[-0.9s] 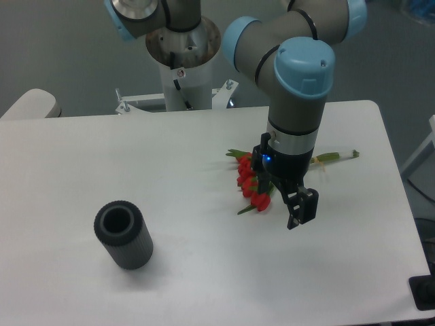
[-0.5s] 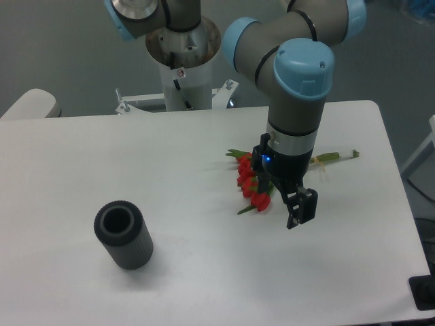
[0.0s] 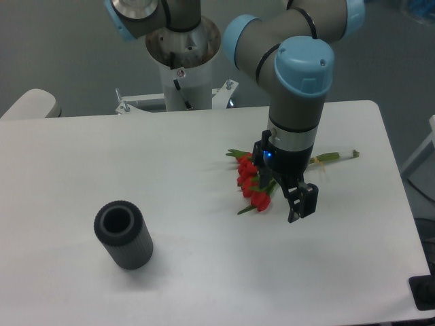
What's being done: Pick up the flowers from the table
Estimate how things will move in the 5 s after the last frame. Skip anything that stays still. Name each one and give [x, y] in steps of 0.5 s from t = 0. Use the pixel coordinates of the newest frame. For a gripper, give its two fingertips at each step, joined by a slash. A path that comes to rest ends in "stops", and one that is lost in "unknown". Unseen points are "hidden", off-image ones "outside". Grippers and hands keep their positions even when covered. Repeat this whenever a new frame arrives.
gripper: [292, 219]/[265, 188] [298, 202]/[272, 172] [311, 188]/[287, 158] [308, 174]/[287, 145] [303, 173]/[284, 145] [298, 174]/[280, 146] [292, 178]/[275, 150] [292, 180]/[274, 153] [286, 182]/[269, 155] [282, 183]/[266, 156] [281, 181]/[271, 163]

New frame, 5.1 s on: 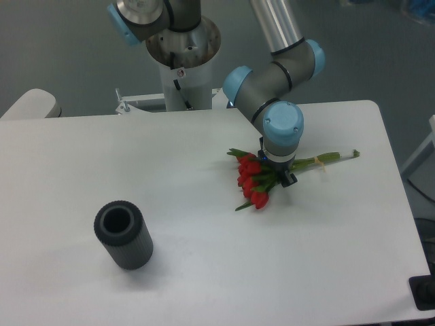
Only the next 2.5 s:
red tulip bouquet: [274, 174] [276, 174] [272, 182] [266, 189] [256, 197] [250, 202]
gripper: [281, 180]/[271, 164] [282, 178]/[275, 167] [283, 186]/[276, 174] [277, 197]/[269, 184] [269, 210]/[258, 197] [262, 215]/[249, 202]

